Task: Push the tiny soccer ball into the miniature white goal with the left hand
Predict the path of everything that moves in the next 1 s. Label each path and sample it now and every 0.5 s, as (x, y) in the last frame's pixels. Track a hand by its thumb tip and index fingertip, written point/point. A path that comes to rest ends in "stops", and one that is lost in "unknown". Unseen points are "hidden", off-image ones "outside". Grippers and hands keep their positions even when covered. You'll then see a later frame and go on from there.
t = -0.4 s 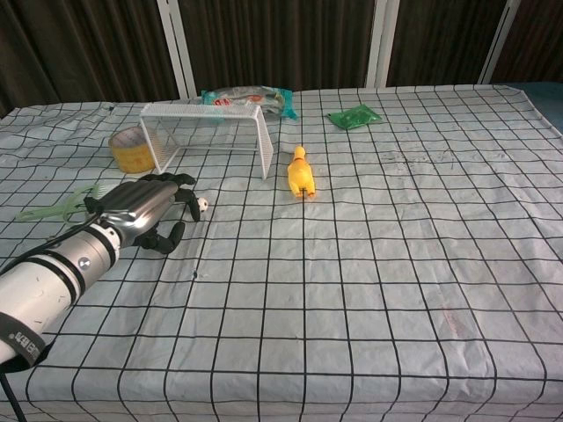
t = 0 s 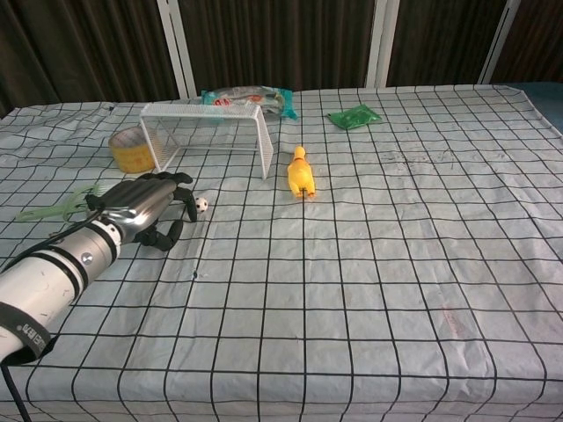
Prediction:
tiny soccer ball: (201, 205) (239, 161) (245, 160)
five-fingered robot hand: (179, 222)/(194, 220) (142, 118)/(141, 91) outside

